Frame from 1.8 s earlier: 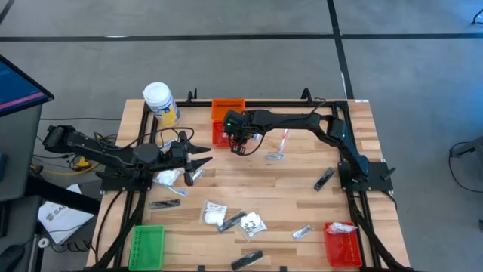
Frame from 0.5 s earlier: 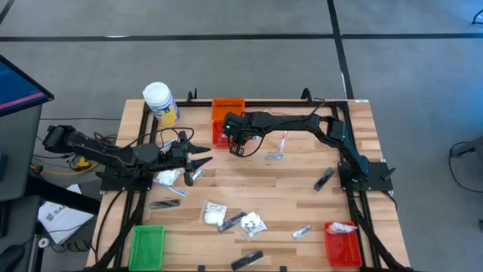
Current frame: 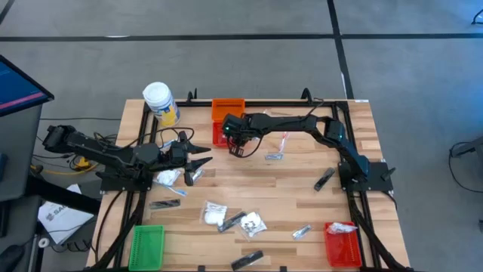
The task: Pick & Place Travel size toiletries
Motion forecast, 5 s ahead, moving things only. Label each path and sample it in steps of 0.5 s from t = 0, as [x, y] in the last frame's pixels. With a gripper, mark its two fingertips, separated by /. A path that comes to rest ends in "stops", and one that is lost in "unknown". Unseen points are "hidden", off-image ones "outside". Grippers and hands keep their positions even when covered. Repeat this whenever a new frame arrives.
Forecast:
robot's left gripper: [212, 150]/[213, 157] [212, 150]/[213, 157] [212, 150]/[213, 157] [212, 150]/[213, 157] [212, 150]/[213, 157] [212, 149]/[213, 156] [213, 166]/[212, 173] [207, 187]/[205, 194] [212, 192]/[210, 199] [207, 190]/[207, 197] [177, 192]/[177, 199]
robot's right gripper: [236, 138]/[237, 135] [235, 139]/[237, 132] [229, 136]/[233, 125] [219, 139]/[222, 129] [231, 125]/[236, 115] [246, 121]/[251, 111] [247, 133]/[250, 122] [246, 138]/[249, 127] [247, 143]/[249, 132] [250, 148]/[251, 137] [258, 147]/[259, 136]

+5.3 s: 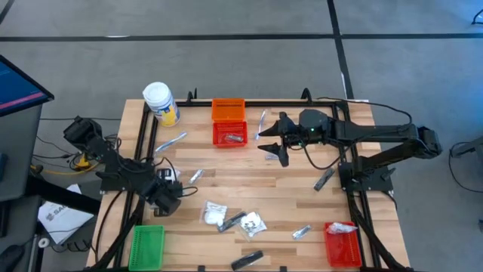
wrapped blue toothbrush: [170, 187] [171, 188] [172, 187] [176, 179] [180, 166] [175, 195] [165, 218] [151, 237] [147, 243] stops
small silver toothpaste tube: [196, 176] [196, 176] [196, 176] [196, 176] [205, 167] stops
robot's left gripper: [170, 190]/[170, 197] [170, 189]/[169, 195] [172, 184]/[172, 190] [169, 185]/[170, 190] [182, 182]/[182, 182] [184, 194]/[184, 194] [157, 227]/[158, 227] [151, 236]/[151, 236] [148, 239]/[148, 239] [147, 238]/[148, 240] [144, 237]/[149, 243]
robot's right gripper: [258, 147]/[258, 136] [258, 147]/[258, 136] [257, 146]/[258, 134] [260, 134]/[261, 122] [263, 134]/[265, 123] [263, 138]/[264, 126] stops

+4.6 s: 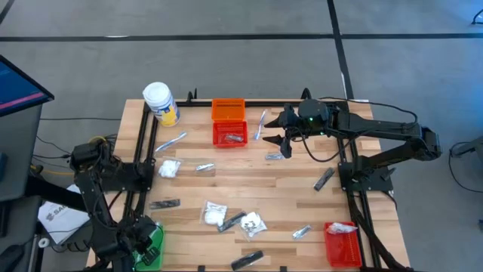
wrapped black comb: [232, 221] [232, 221] [232, 221] [232, 221] [232, 221] [232, 221] [232, 221] [232, 221] [233, 217] [234, 214] [236, 204]
robot's left gripper: [147, 237]/[149, 240] [143, 238]/[149, 245] [149, 230]/[155, 237] [168, 212]/[172, 220] [188, 198]/[192, 206] [212, 193]/[215, 201] [219, 193]/[222, 200] [235, 212]/[235, 218] [233, 224]/[233, 224] [235, 220]/[235, 220] [234, 196]/[234, 196]
robot's right gripper: [263, 139]/[264, 127] [260, 139]/[262, 128] [261, 137]/[263, 126] [267, 143]/[269, 132] [277, 159]/[276, 146] [284, 154]/[285, 142] [299, 142]/[300, 131] [297, 141]/[298, 130] [292, 143]/[293, 132] stops

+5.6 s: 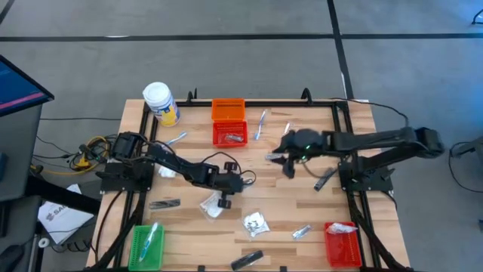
robot's left gripper: [239, 187]/[239, 187] [239, 197]/[239, 197] [230, 197]/[230, 197] [230, 190]/[230, 190] [231, 188]/[231, 188] [241, 190]/[241, 190] [228, 178]/[228, 178] stops
robot's right gripper: [269, 161]/[271, 154] [255, 173]/[255, 173] [250, 181]/[250, 181] [250, 182]/[250, 182] [248, 187]/[248, 187] [249, 187]/[249, 187] [249, 189]/[249, 189] [248, 196]/[248, 196] [246, 194]/[246, 194] [250, 184]/[250, 184] [247, 185]/[247, 185]

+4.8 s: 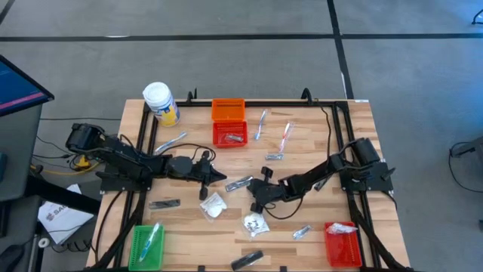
robot's left gripper: [227, 177]/[227, 177] [227, 177]/[227, 177] [227, 177]/[227, 177] [227, 177]/[227, 177] [227, 177]/[227, 177] [227, 173]/[227, 176] [231, 176]/[234, 184] [236, 182]/[238, 189] [239, 184]/[240, 189] [237, 183]/[238, 186] [238, 183]/[238, 183]

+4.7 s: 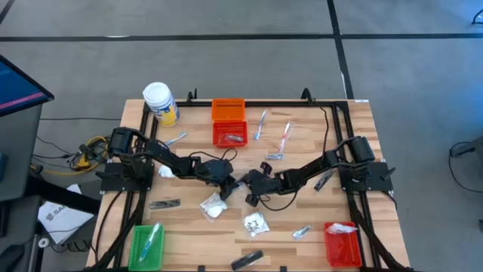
wrapped black comb: [238, 182] [239, 181] [234, 154] [231, 135] [227, 115] [225, 100] [225, 103] [226, 105] [227, 110] [229, 115] [229, 115]
robot's left gripper: [237, 183]/[238, 186] [237, 182]/[237, 182] [233, 154]/[233, 154] [222, 110]/[222, 110] [228, 91]/[229, 91] [226, 102]/[226, 102] [228, 101]/[228, 101] [227, 107]/[227, 107] [227, 105]/[228, 107] [225, 97]/[228, 102] [226, 109]/[229, 115]
robot's right gripper: [248, 183]/[248, 183] [246, 186]/[246, 185] [242, 195]/[243, 188] [241, 193]/[243, 186] [243, 194]/[244, 188] stops

